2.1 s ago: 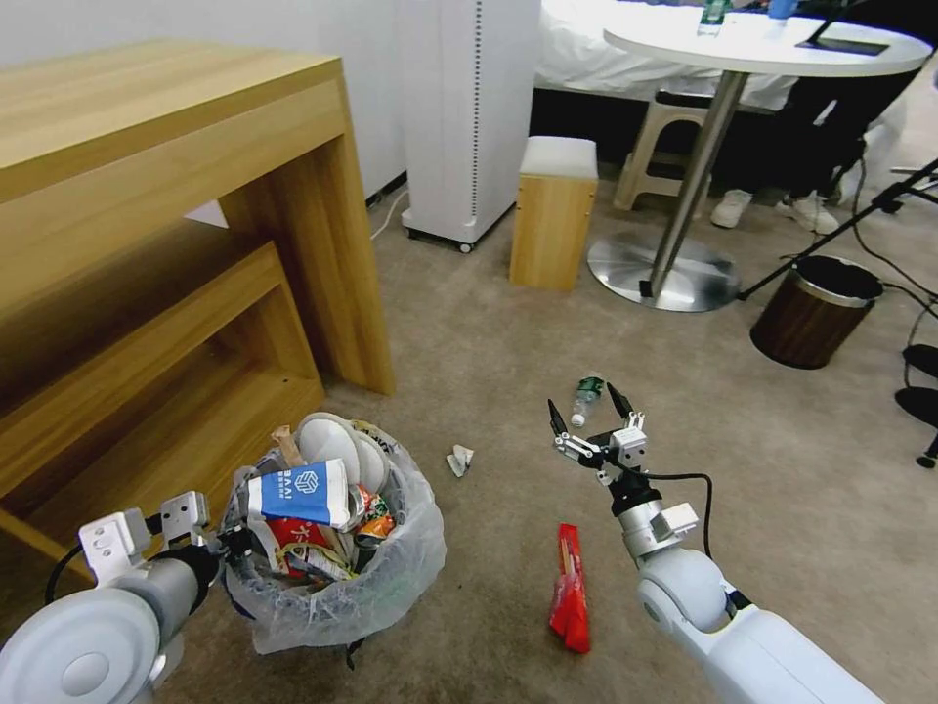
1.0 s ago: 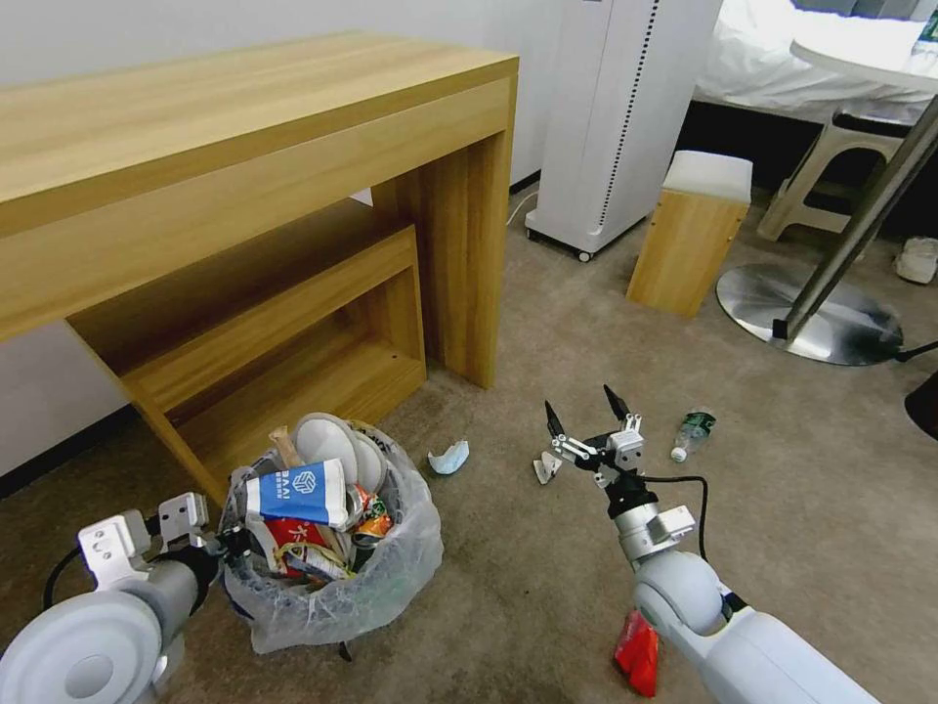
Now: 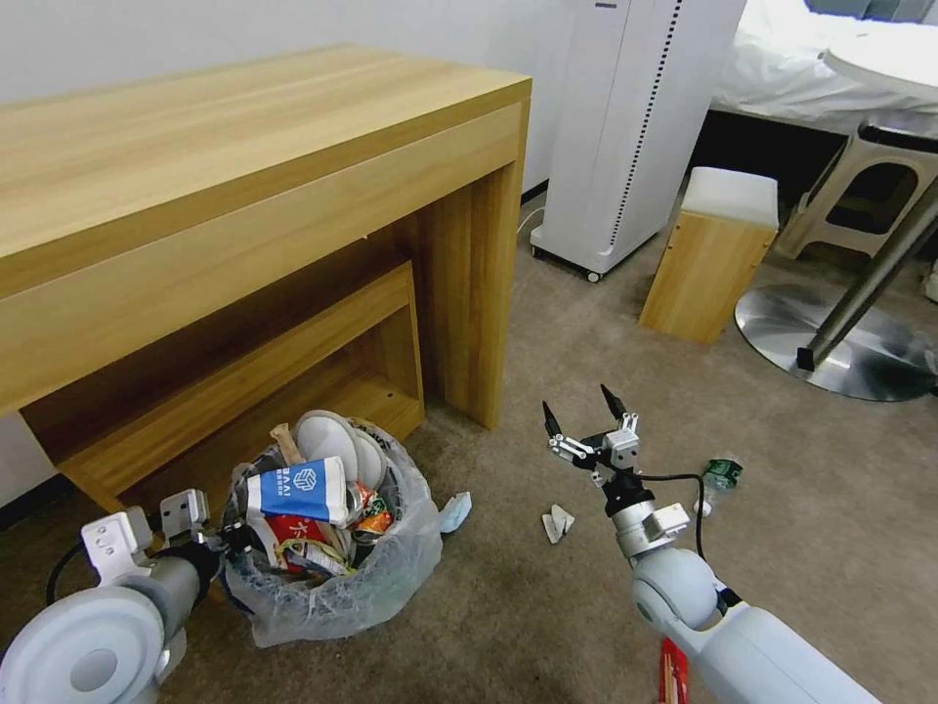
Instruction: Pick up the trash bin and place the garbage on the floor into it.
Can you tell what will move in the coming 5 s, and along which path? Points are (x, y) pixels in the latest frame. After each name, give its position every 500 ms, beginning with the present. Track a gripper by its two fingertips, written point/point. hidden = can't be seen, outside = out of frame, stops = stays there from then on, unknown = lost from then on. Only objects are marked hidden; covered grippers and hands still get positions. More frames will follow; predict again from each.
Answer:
trash bin with plastic liner: (330, 537) (328, 539) (318, 542) (285, 537) (265, 522) (272, 533) (308, 550) (316, 558) (312, 558) (307, 558) (303, 562)
blue paper cup: (299, 490) (297, 491) (288, 493) (256, 485) (235, 475) (245, 484) (275, 493) (283, 499) (278, 501) stops
robot's left gripper: (251, 521)/(251, 520) (249, 523)/(250, 523) (241, 526)/(242, 526) (195, 519)/(195, 519) (175, 508)/(175, 508) (191, 521)/(191, 521) (233, 534)/(233, 533) (232, 540)/(233, 540) (227, 542)/(227, 542) stops
robot's right gripper: (603, 389)/(545, 406) (611, 390)/(552, 409) (610, 384)/(550, 405) (588, 394)/(533, 403) (543, 413)/(492, 413) (538, 413)/(488, 422) (540, 412)/(494, 432) (479, 428)/(438, 452) (460, 458)/(423, 487) (463, 467)/(427, 499) (458, 494)/(421, 521)

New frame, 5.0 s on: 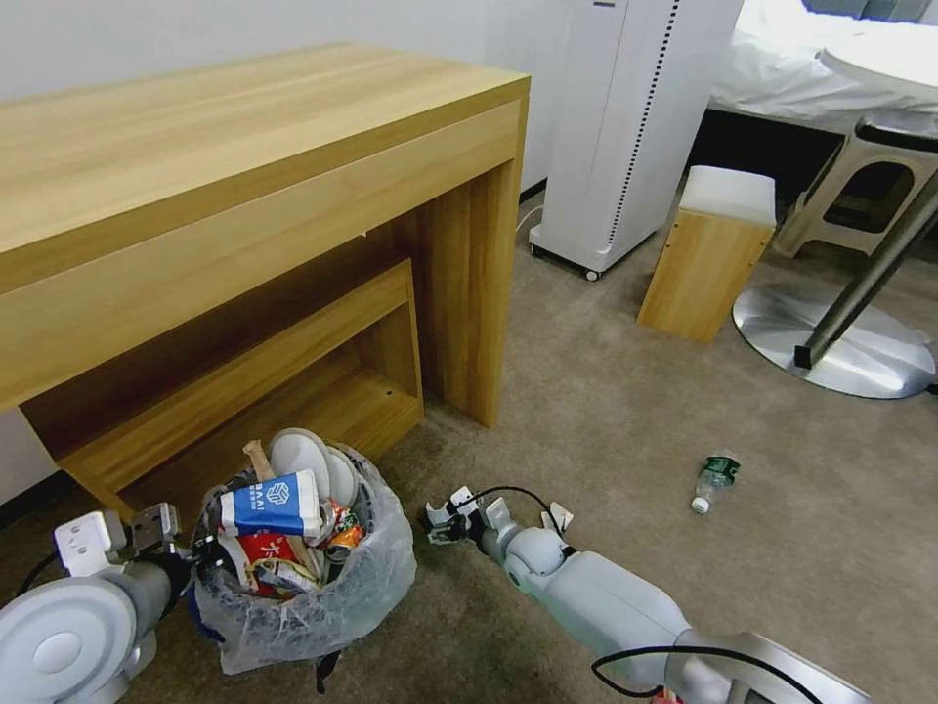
robot's right gripper: (458, 494)/(421, 521) (463, 494)/(427, 520) (468, 496)/(432, 521) (465, 498)/(440, 514) (458, 497)/(454, 500) (461, 436)/(461, 437) (441, 364)/(441, 364) (382, 370)/(382, 370) (288, 441)/(287, 441) (431, 398)/(418, 403) (481, 459)/(444, 468)

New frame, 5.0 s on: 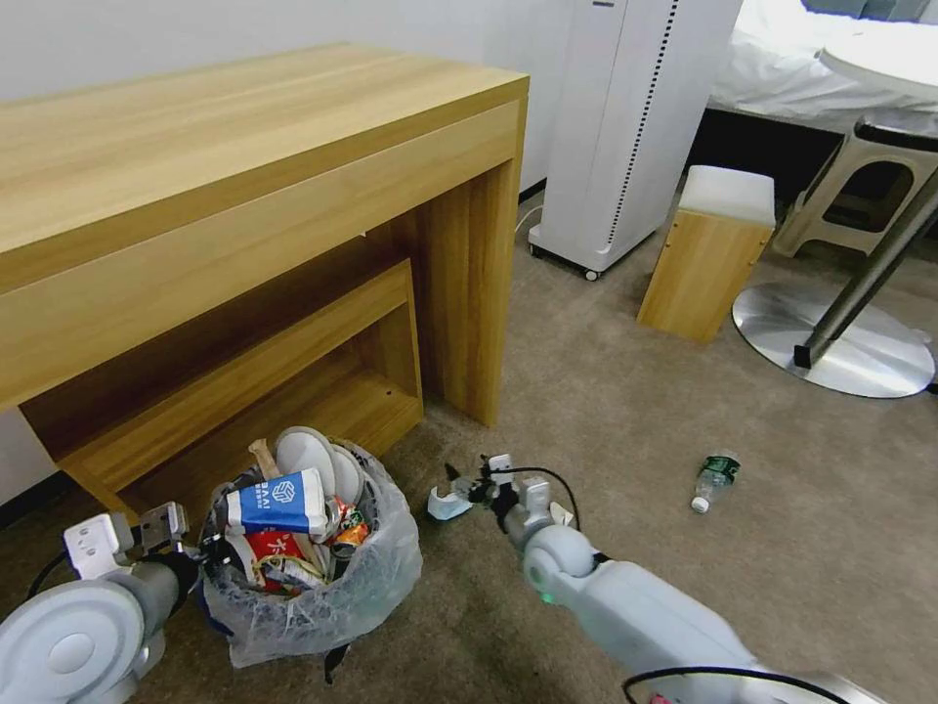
light blue face mask: (451, 505) (451, 505) (451, 505) (451, 505) (451, 505) (451, 505) (453, 504) (455, 501) (458, 499) (435, 444) (406, 375)
robot's right gripper: (481, 459)/(444, 468) (472, 487)/(430, 500) (470, 493)/(428, 509) (468, 494)/(427, 511) (472, 498)/(432, 517) (474, 501)/(436, 519) (472, 496)/(433, 516) (465, 497)/(431, 514) (464, 499)/(452, 505) (457, 492)/(457, 493) (415, 389)/(415, 389)

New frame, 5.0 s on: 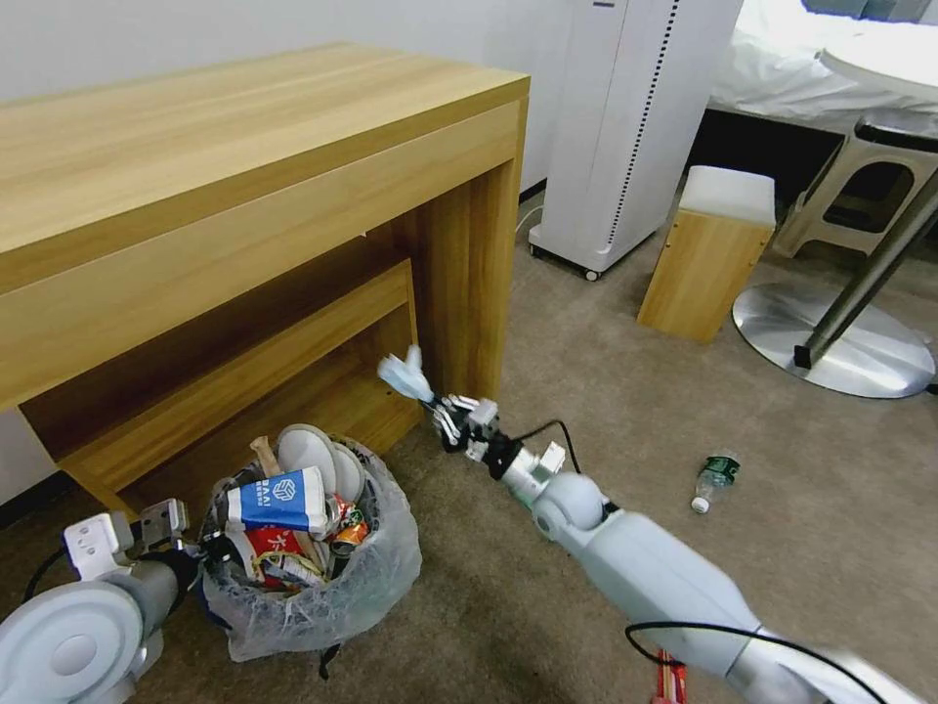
light blue face mask: (406, 375) (357, 435) (309, 495) (313, 519) (306, 532) (306, 524) (302, 531) (344, 506) (342, 513) (341, 519) (343, 527)
blue paper cup: (278, 500) (271, 495) (264, 489) (264, 495) (266, 501) (265, 495) (264, 500) (262, 510) (270, 519) (277, 526) (276, 533)
robot's left gripper: (229, 535)/(230, 535) (228, 535)/(229, 535) (217, 529)/(217, 529) (220, 533)/(220, 532) (221, 534)/(222, 534) (223, 534)/(223, 534) (223, 536)/(223, 536) (220, 538)/(220, 537) (222, 543)/(223, 543) (221, 548)/(222, 548) (220, 557)/(220, 556)
robot's right gripper: (415, 389)/(415, 389) (307, 422)/(306, 423) (295, 504)/(295, 505) (322, 524)/(322, 524) (315, 542)/(315, 542) (319, 530)/(309, 541) (314, 524)/(281, 570) (347, 498)/(304, 552) (321, 492)/(271, 547) (308, 464)/(256, 520) (344, 417)/(291, 464)

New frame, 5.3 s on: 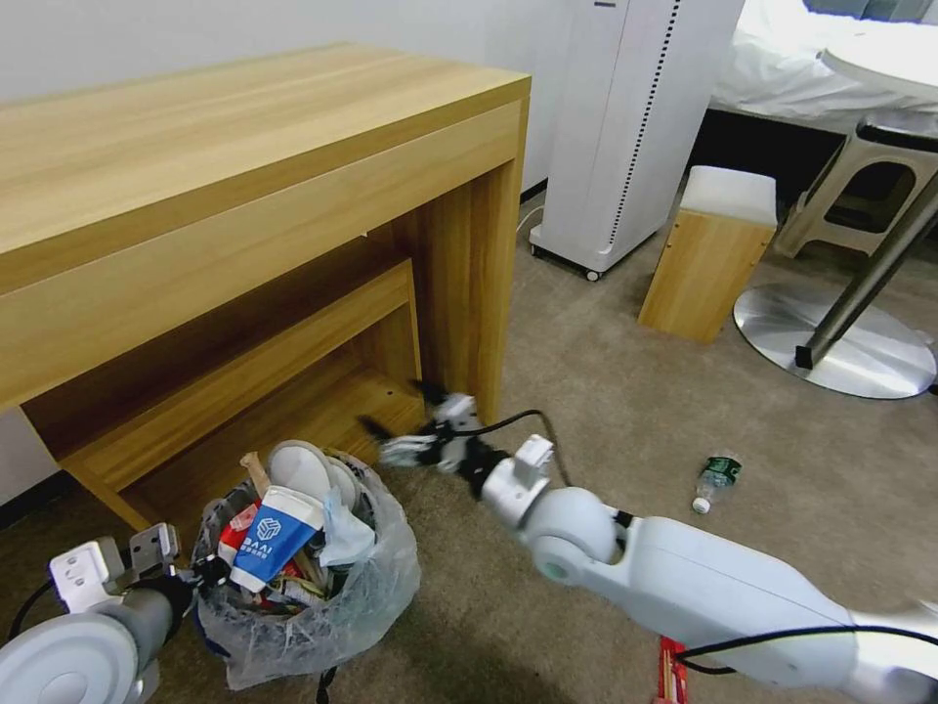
trash bin with plastic liner: (308, 572) (321, 569) (322, 593) (314, 602) (305, 611) (300, 616) stops
light blue face mask: (344, 532) (356, 535) (359, 562) (353, 571) (348, 579) (342, 584) stops
blue paper cup: (276, 537) (287, 535) (290, 559) (284, 569) (279, 580) (274, 587) stops
robot's left gripper: (224, 558)/(224, 558) (237, 554)/(238, 554) (238, 578)/(238, 578) (231, 591)/(232, 591) (224, 595)/(225, 595) (217, 608)/(217, 608) stops
robot's right gripper: (433, 382)/(380, 416) (585, 421)/(531, 428) (642, 520)/(580, 521) (705, 586)/(636, 585) (740, 636)/(669, 639) (705, 668)/(650, 694) outside (705, 687)/outside (694, 698)/outside (690, 702)/outside (698, 702)/outside

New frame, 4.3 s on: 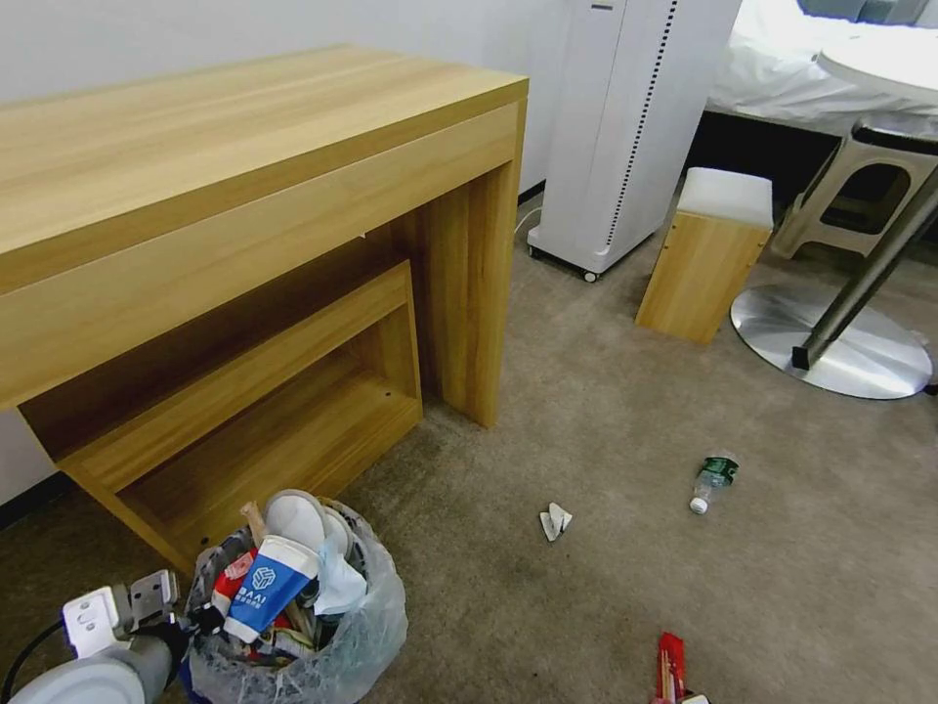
trash bin with plastic liner: (296, 616) (295, 613) (295, 610) (295, 610) (295, 609) (299, 604) (301, 601) (305, 597) (308, 593) stops
light blue face mask: (339, 582) (339, 580) (339, 578) (339, 579) (340, 578) (342, 571) (343, 568) (345, 562) (347, 557) (343, 568) (339, 582)
red wrapper: (671, 695) (678, 697) (684, 700) (675, 700) (665, 682) (635, 577) (547, 438) (460, 445) (373, 451) (292, 480) (256, 507)
blue paper cup: (270, 588) (270, 585) (270, 582) (270, 583) (270, 582) (273, 576) (273, 574) (276, 570) (279, 566) (274, 579) (268, 591)
robot's left gripper: (213, 608)/(214, 607) (213, 606)/(213, 606) (212, 602)/(212, 601) (210, 605)/(211, 605) (213, 599)/(213, 599) (215, 595)/(215, 594) (225, 582)/(225, 582) (230, 570)/(230, 569) (227, 573)/(227, 573) stops
robot's right gripper: (691, 701)/outside outside outside outside (672, 697)/(672, 697) (629, 554)/(629, 554) (538, 403)/(538, 403) (424, 380)/(424, 380) (356, 447)/(356, 447) (255, 480)/(255, 480) (260, 505)/(260, 505)

